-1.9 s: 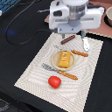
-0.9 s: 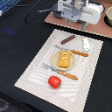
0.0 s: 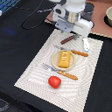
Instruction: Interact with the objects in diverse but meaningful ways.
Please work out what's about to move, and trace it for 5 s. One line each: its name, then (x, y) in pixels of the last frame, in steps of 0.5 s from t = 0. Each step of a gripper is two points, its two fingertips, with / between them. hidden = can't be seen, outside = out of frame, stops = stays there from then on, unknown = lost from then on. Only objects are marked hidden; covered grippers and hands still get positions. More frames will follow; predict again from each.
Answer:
brown toy sausage: (68, 40) (68, 40) (68, 40) (69, 37) (68, 27) (62, 17) (58, 15) (54, 18) (42, 30) (31, 39) (27, 46)
gripper: (63, 30)/(75, 36) (61, 35)/(72, 40) (63, 36)/(71, 41) (67, 36)/(69, 38) (68, 24)/(71, 26) (59, 13)/(61, 14) (57, 11)/(61, 11) (52, 16)/(55, 15) (40, 26)/(44, 25) (28, 37)/(32, 36) (24, 43)/(28, 42)

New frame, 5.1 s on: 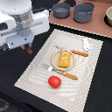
brown toy sausage: (26, 47) (21, 54) (18, 60) (20, 63) (20, 64) (20, 65) (20, 65) (20, 65) (20, 65) (20, 65) (19, 66)
gripper: (23, 44)/(27, 43) (18, 51)/(21, 50) (14, 57)/(17, 56) (17, 61)/(20, 60) (17, 64)/(20, 62) (15, 63)/(24, 59) (11, 53)/(28, 45) (19, 46)/(38, 38) (28, 48)/(48, 42) (35, 56)/(55, 49) (38, 59)/(57, 51)

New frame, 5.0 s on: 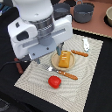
gripper: (38, 59)/(57, 51) (44, 62)/(62, 54) (46, 64)/(59, 51) (49, 68)/(61, 54) (51, 78)/(63, 64) (50, 85)/(61, 71) (48, 90)/(59, 76) (47, 91)/(54, 83) (50, 89)/(57, 81) (62, 78)/(68, 70) (76, 62)/(81, 54)

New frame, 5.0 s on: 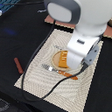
gripper: (76, 62)/(81, 54) (87, 42)/(91, 34) (86, 30)/(89, 23) (80, 25)/(82, 19) (75, 27)/(78, 21) (71, 29)/(73, 23) (69, 32)/(72, 27) (67, 36)/(69, 31) (66, 34)/(68, 29) (63, 37)/(65, 31) (63, 37)/(65, 29)

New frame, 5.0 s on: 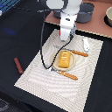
gripper: (63, 37)/(65, 29) (64, 37)/(66, 28) (69, 23)/(70, 14) (70, 13)/(71, 5) (64, 20)/(66, 11) (55, 30)/(59, 20) (46, 39)/(53, 28) (35, 49)/(46, 38) (21, 57)/(37, 48) (13, 61)/(32, 55) (15, 66)/(33, 62)

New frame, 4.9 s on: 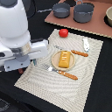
brown toy sausage: (19, 66) (19, 66) (19, 66) (19, 66) (19, 66) (20, 65) (22, 64) (26, 60) (31, 56) (36, 60) (40, 66)
gripper: (14, 65)/(33, 61) (9, 66)/(28, 63) (4, 62)/(22, 60) (8, 64)/(26, 61) (12, 66)/(28, 63) (12, 67)/(29, 64) (19, 66)/(26, 64) (23, 63)/(26, 62) (28, 56)/(32, 55) (33, 59)/(37, 58) (38, 66)/(42, 65)

